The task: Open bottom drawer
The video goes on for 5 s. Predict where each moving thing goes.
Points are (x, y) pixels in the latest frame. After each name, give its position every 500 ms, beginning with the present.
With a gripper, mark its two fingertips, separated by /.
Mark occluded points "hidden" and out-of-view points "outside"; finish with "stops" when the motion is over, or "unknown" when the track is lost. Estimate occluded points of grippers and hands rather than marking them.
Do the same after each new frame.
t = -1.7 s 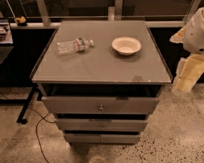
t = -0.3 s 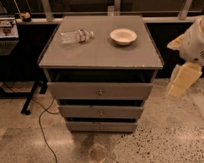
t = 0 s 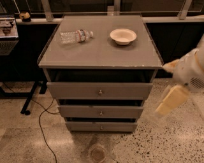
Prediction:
white robot gripper with yellow fingers: (156, 115)/(164, 67) (138, 120)/(150, 78) (130, 117)/(141, 86) (127, 111)/(135, 91) (127, 102)/(129, 98) (125, 108)/(126, 105) (120, 119)/(121, 116) (118, 122)/(119, 119) stops

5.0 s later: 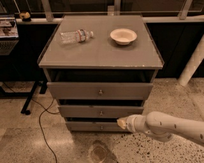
white robot gripper with yellow fingers: (117, 122)/(118, 120) (120, 125)/(121, 122) (123, 127)/(124, 125) (123, 129)/(124, 127) (124, 130)/(124, 128) (124, 131)/(125, 129) (125, 132)/(125, 130) (125, 132)/(126, 130) (124, 131)/(125, 129) (123, 129)/(124, 127) (123, 128)/(124, 125)

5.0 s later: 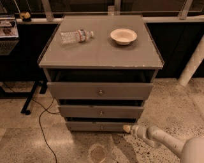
white robot gripper with yellow fingers: (123, 128)/(124, 125) (122, 127)/(123, 125) (122, 126)/(123, 124) (122, 124)/(123, 122) (122, 122)/(124, 120) (122, 122)/(123, 120) (122, 123)/(124, 121) (123, 123)/(124, 121) (124, 125)/(125, 123) (124, 127)/(125, 125) (125, 128)/(126, 126)

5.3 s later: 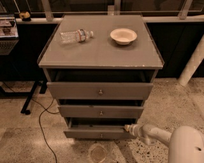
gray drawer with metal knob: (102, 129) (101, 130) (101, 131) (101, 132) (101, 133) (101, 135) (101, 138) (101, 140) (101, 142) (101, 145) (101, 145)
white robot gripper with yellow fingers: (124, 127)/(125, 125) (122, 129)/(122, 127) (120, 130)/(121, 128) (121, 133)/(122, 131) (122, 136)/(123, 134) (121, 139)/(122, 137) (121, 144)/(122, 142) (122, 149)/(122, 147) (123, 152)/(124, 150) (124, 157)/(125, 155) (124, 155)/(125, 153)

